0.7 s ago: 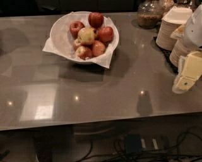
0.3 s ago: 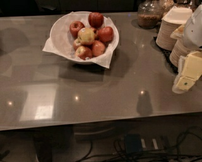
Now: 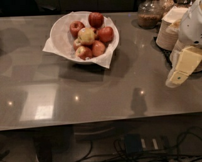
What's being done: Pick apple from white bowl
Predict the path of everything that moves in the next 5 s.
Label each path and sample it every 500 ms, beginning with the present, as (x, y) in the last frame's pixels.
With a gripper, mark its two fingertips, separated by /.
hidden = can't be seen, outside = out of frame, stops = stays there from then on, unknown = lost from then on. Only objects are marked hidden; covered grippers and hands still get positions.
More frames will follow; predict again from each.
robot gripper with cream fingers: (170, 84)/(167, 30) (149, 69)/(153, 19) (127, 56)/(137, 10) (110, 47)/(123, 6) (99, 46)/(113, 6) (95, 47)/(108, 12) (90, 49)/(103, 17) (85, 47)/(96, 20) (81, 44)/(90, 23) (80, 45)/(89, 23) (81, 46)/(90, 25)

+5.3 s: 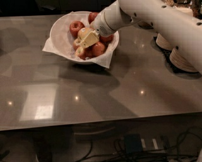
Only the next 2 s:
yellow-green apple: (86, 36) (86, 36) (85, 35) (83, 34) (81, 33)
robot gripper with cream fingers: (82, 46)/(90, 26) (80, 46)/(88, 27) (79, 45)/(86, 26) (77, 44)/(85, 25) (76, 43)/(83, 23)

